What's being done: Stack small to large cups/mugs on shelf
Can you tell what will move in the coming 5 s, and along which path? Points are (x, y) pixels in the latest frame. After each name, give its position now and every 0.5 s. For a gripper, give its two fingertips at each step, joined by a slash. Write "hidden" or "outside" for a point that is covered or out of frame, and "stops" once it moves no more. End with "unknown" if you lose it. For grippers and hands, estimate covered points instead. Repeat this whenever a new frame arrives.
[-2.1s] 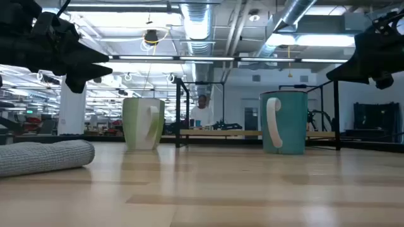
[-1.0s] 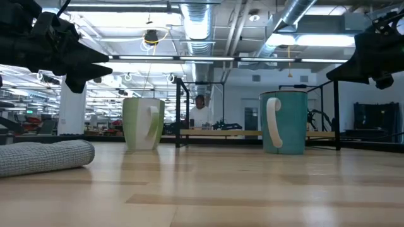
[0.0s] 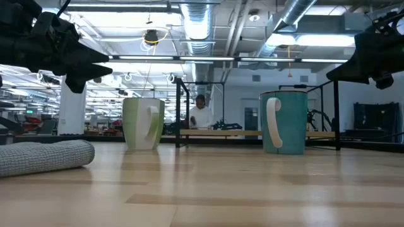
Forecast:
robot's left gripper: (112, 73)/(109, 63) (112, 73)/(109, 63) (112, 73)/(109, 64) (112, 72)/(109, 64) (112, 72)/(109, 62) (112, 73)/(110, 62) (113, 74)/(112, 63) (113, 74)/(113, 64) (113, 74)/(113, 64) (116, 60)/(114, 47) (151, 41)/(151, 28)

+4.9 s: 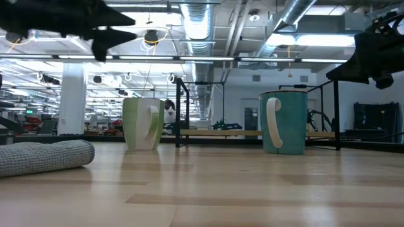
robot's left gripper: (140, 37)/(140, 25) (196, 37)/(198, 21) (249, 52)/(256, 35) (243, 49)/(258, 37) (255, 85)/(272, 76) (263, 101)/(280, 93) (266, 103)/(283, 96) (267, 101)/(284, 93) (256, 107)/(273, 101) (258, 106)/(275, 100) (266, 109)/(283, 103)

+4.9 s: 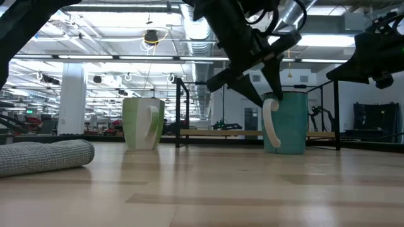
teal mug with white handle: (285, 123) (285, 123) (285, 123) (280, 122) (276, 121) (274, 120) (272, 117) (270, 117) (270, 121) (271, 121) (274, 123)
robot's left gripper: (264, 106)/(281, 100) (269, 118)/(286, 112) (270, 112)/(282, 108) (259, 118)/(266, 116) (259, 113)/(264, 112) (256, 113)/(261, 112) (255, 100)/(260, 99) (253, 96)/(258, 95) (248, 100)/(257, 97) (246, 109)/(255, 107) (253, 103)/(262, 100)

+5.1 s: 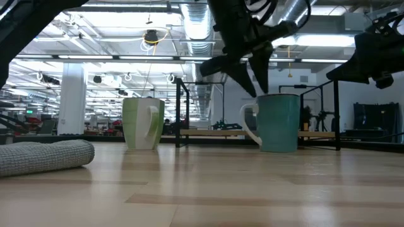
robot's left gripper: (256, 97)/(265, 95) (243, 74)/(247, 73) (242, 76)/(245, 75) (237, 81)/(239, 77) (224, 85)/(231, 85) (232, 85)/(238, 81) (238, 97)/(244, 94) (247, 98)/(252, 96) (250, 111)/(256, 110) stops

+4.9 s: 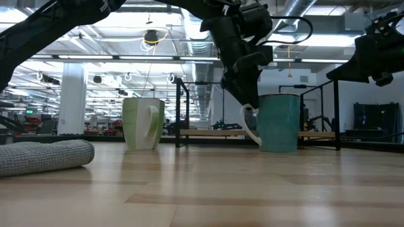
robot's left gripper: (251, 110)/(256, 109) (250, 110)/(256, 110) (249, 118)/(255, 117) stops

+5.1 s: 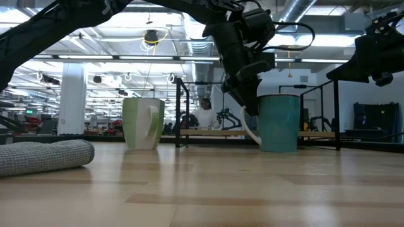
teal mug with white handle: (275, 123) (275, 123) (274, 123) (274, 121) (274, 116) (275, 112) (272, 104) (254, 97) (233, 98) (228, 102) (223, 106)
robot's left gripper: (254, 116)/(255, 116) (253, 116)/(255, 116) (253, 116)/(254, 116) (252, 116)/(254, 116) (252, 110)/(254, 110) (255, 103)/(257, 102) (256, 93)/(257, 92) (238, 86)/(240, 86) (220, 89)/(223, 89) (211, 92)/(214, 92) (210, 103)/(213, 102)

